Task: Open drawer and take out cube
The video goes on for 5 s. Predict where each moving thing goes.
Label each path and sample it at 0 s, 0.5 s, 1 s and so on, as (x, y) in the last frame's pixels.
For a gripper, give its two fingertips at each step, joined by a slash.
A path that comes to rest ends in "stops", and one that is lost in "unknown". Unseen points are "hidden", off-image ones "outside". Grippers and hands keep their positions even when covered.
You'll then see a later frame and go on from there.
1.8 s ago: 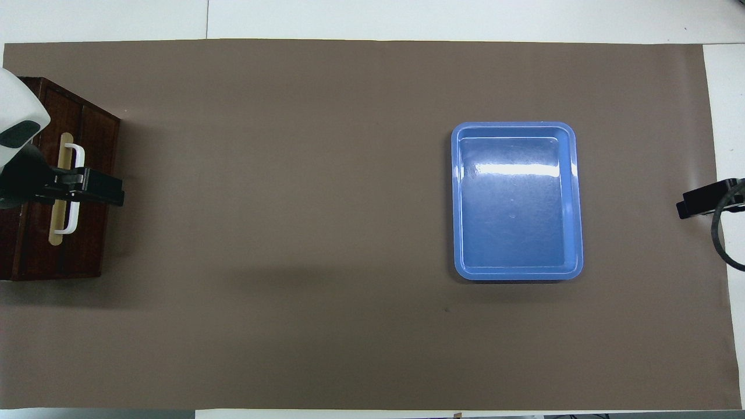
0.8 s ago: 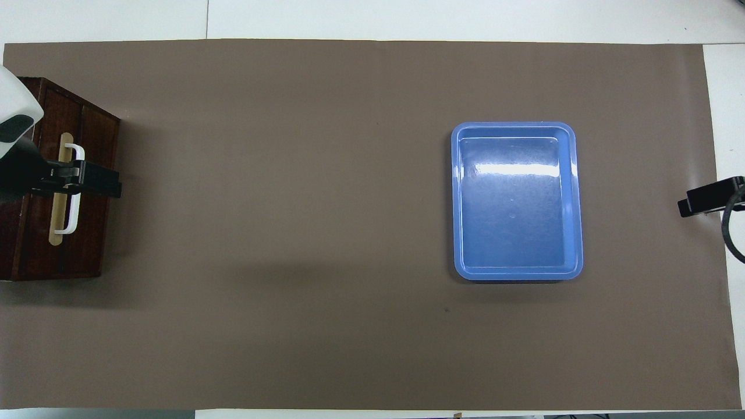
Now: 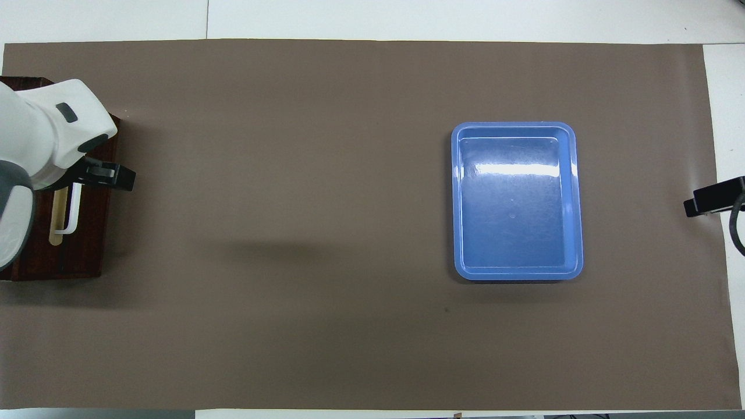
robot's left gripper: (116, 180)/(47, 168) (135, 176)/(72, 161) (116, 158)/(56, 142) (119, 166)/(63, 153) (123, 173)/(67, 162) (120, 173)/(64, 163) (101, 165)/(43, 155) (92, 161)/(34, 152) (105, 162)/(49, 151) (121, 164)/(68, 153) (122, 163)/(69, 152)

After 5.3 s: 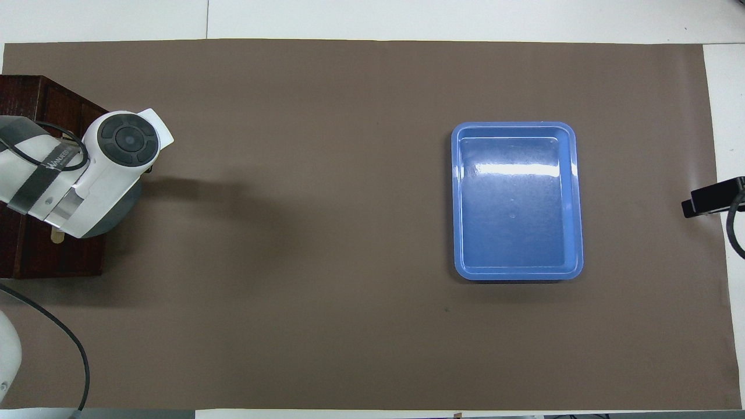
wooden drawer with white handle: (27, 183) (37, 182) (52, 183) (61, 183) (71, 183) (79, 183) stops
robot's left gripper: (126, 163)/(73, 152) (139, 163)/(87, 153) (161, 166)/(111, 157) (166, 167)/(116, 158) (177, 169)/(127, 160) (186, 170)/(137, 162) (191, 170)/(142, 162) (189, 152)/(135, 147) (167, 138)/(108, 149) (94, 118)/(50, 155) (68, 132)/(42, 179)

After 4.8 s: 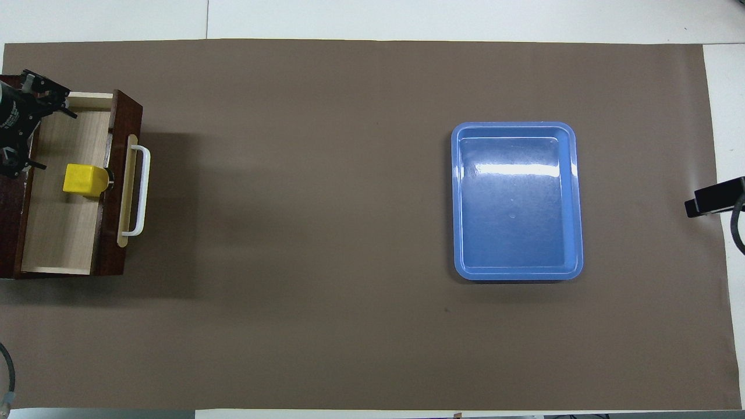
yellow cube: (85, 179) (85, 179) (85, 179) (85, 179) (85, 179) (85, 181) (96, 173) (113, 158) (131, 144) (213, 161) (289, 175)
robot's left gripper: (66, 115)/(38, 162) (59, 146)/(39, 194) (65, 146)/(52, 194) (73, 150)/(63, 197) (77, 155)/(68, 202) (81, 162)/(73, 201) (81, 168)/(76, 195) (61, 149)/(57, 178) (107, 124)/(102, 156) (205, 146)/(206, 176) (280, 163)/(282, 193)
robot's right gripper: outside/(691, 209) outside/(693, 209) (744, 209)/(678, 204) (697, 227)/(634, 213) (623, 242)/(569, 214) (551, 254)/(509, 213) (481, 239)/(451, 192) (468, 236)/(439, 189) (468, 234)/(440, 188) (466, 230)/(439, 183) (438, 218)/(421, 168)

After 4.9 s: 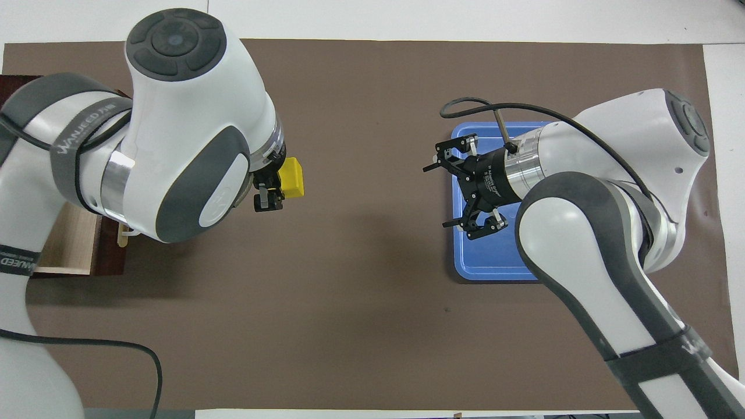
yellow cube: (286, 177) (297, 170) (300, 166) (302, 166) (303, 166) (303, 166) (304, 167) (306, 169) (306, 169) (307, 168) (340, 150)
robot's left gripper: (272, 163)/(274, 193) (285, 155)/(287, 186) (288, 152)/(291, 183) (291, 152)/(293, 183) (291, 152)/(293, 183) (291, 152)/(293, 183) (291, 152)/(294, 183) (293, 155)/(295, 185) (293, 155)/(295, 185) (291, 143)/(294, 189) (289, 139)/(294, 192)
robot's right gripper: (445, 221)/(427, 171) (404, 212)/(396, 159) (360, 208)/(359, 156) (329, 202)/(331, 150) (314, 204)/(314, 153) (307, 203)/(305, 150) (304, 205)/(303, 153) (304, 188)/(303, 157) (304, 188)/(303, 157) (303, 189)/(302, 158) (327, 168)/(329, 137)

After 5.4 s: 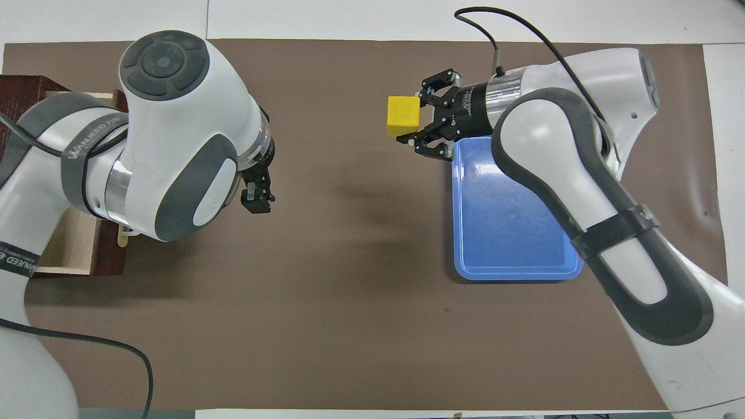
wooden drawer with white handle: (85, 183) (85, 183) (71, 183) (43, 183) (26, 184) stops
yellow cube: (404, 115) (473, 134) (496, 182) (496, 211) (485, 220) (483, 227) stops
robot's left gripper: (266, 145)/(268, 195) (189, 147)/(186, 194) (122, 147)/(114, 194) (69, 148)/(57, 195) (59, 147)/(46, 194) (78, 147)/(57, 196) (92, 142)/(49, 185) (86, 150)/(28, 176) (96, 170)/(35, 183) (110, 173)/(48, 186) (114, 193)/(51, 195)
robot's right gripper: (400, 137)/(404, 108) (466, 154)/(467, 127) (490, 202)/(488, 176) (494, 226)/(493, 201) (478, 232)/(477, 208) (478, 239)/(477, 215) (482, 247)/(480, 208) (481, 243)/(480, 202) (501, 212)/(493, 165) (614, 190)/(578, 148) (725, 178)/(661, 178)

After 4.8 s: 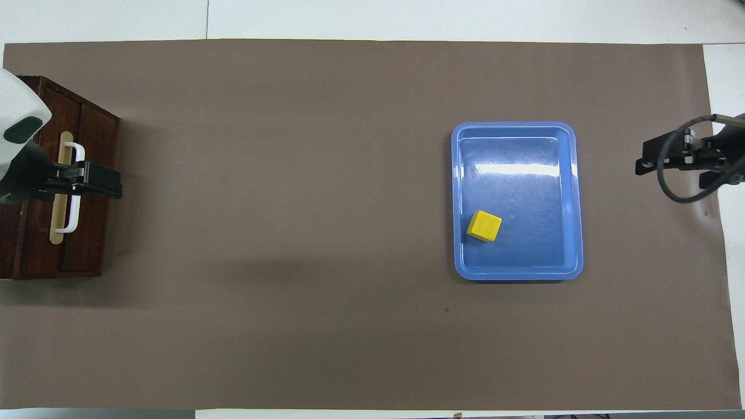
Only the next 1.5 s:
robot's right gripper: (697, 180)/(638, 167) outside/(698, 193) (742, 189)/(680, 200) (743, 188)/(679, 197)

